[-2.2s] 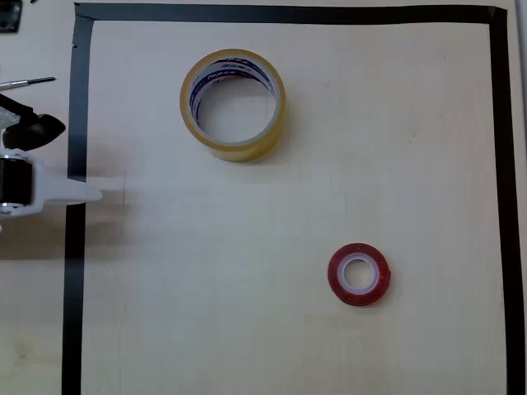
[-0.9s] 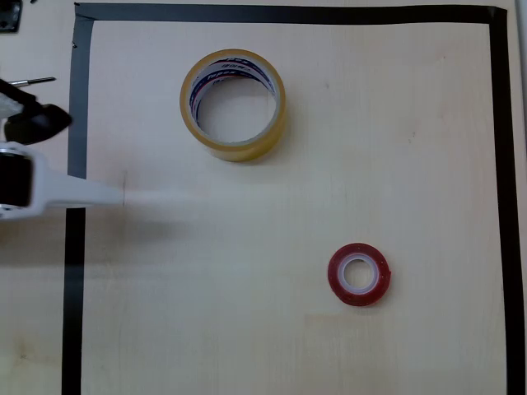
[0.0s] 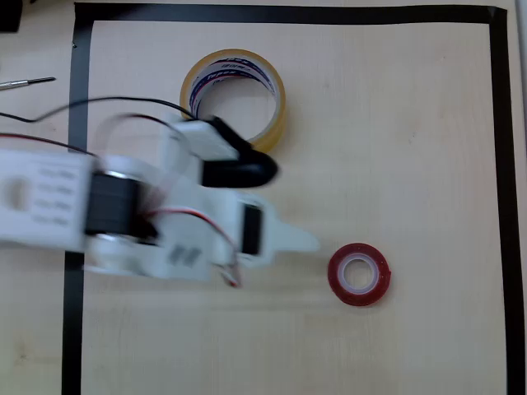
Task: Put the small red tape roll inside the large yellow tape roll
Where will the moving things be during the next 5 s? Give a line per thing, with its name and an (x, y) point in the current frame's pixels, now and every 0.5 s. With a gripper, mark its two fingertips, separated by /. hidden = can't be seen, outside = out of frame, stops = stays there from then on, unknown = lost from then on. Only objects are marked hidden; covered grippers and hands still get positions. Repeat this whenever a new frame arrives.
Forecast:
small red tape roll: (359, 274) (359, 274) (359, 274) (348, 276) (322, 278) (299, 272) (275, 267) stops
gripper: (276, 246)/(311, 247) (317, 266)/(352, 269) (349, 285)/(386, 290) (340, 277)/(381, 281) (306, 262)/(347, 265) (267, 262)/(304, 266) (259, 257)/(301, 260) (235, 232)/(277, 234) (226, 247)/(267, 252) (244, 251)/(279, 255) (238, 252)/(274, 256)

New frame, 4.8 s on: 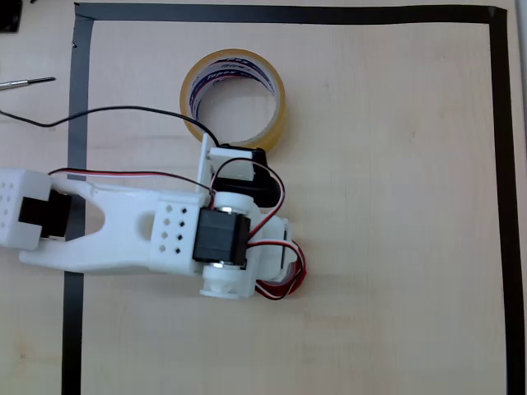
small red tape roll: (275, 267) (275, 267) (275, 267) (266, 265) (263, 197) (215, 108) (223, 91) (233, 99) (238, 109) stops
gripper: (245, 257)/(280, 261) (233, 260)/(269, 265) (229, 267)/(264, 273) (238, 266)/(249, 267) (230, 206)/(242, 205) (166, 115)/(178, 111) (198, 110)/(208, 106) (198, 113)/(208, 109) (202, 116)/(228, 106) (189, 121)/(219, 110) (125, 181)/(138, 174)

